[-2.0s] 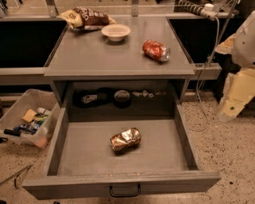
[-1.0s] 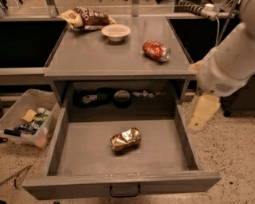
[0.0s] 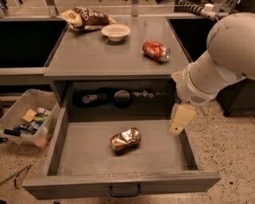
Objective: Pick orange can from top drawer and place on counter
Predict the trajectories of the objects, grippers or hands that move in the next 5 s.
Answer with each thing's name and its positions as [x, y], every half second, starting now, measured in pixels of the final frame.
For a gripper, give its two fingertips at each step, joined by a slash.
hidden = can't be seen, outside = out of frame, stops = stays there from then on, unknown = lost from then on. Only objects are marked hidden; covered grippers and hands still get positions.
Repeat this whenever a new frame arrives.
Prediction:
crushed orange can: [126, 139] [126, 139] [126, 139] [126, 139] [126, 139] [126, 139] [126, 139] [126, 140] [126, 141] [125, 130] [124, 107]
robot gripper with tan fingers: [171, 75]/[171, 134] [158, 85]/[161, 140] [144, 96]/[151, 147] [134, 104]/[143, 152] [129, 109]/[137, 154] [124, 115]/[132, 156] [116, 120]/[127, 160] [116, 126]/[123, 156] [116, 133]/[119, 151] [114, 121]/[117, 140] [110, 96]/[113, 118]

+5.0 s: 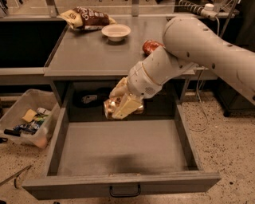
crushed orange can: [124, 107] [120, 98] [109, 73] [97, 47] [92, 30] [93, 26] [93, 25] [93, 29] [92, 38] [87, 46] [84, 52]
robot gripper with tan fingers: [110, 96]/[113, 118] [106, 88]/[110, 109] [96, 61]/[100, 84] [82, 36]/[90, 59] [77, 20]/[84, 42] [80, 15]/[85, 37] [80, 14]/[85, 35] [82, 17]/[85, 38] [82, 27]/[83, 45] [78, 35]/[78, 52] [75, 42]/[75, 58]

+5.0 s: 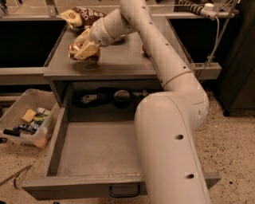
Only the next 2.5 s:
crushed orange can: [84, 52] [85, 57] stops
robot gripper with tan fingers: [75, 42]/[75, 58] [75, 47]/[76, 62] [75, 49]/[76, 64] [75, 50]/[76, 65] [77, 44]/[80, 69] [79, 37]/[84, 73]

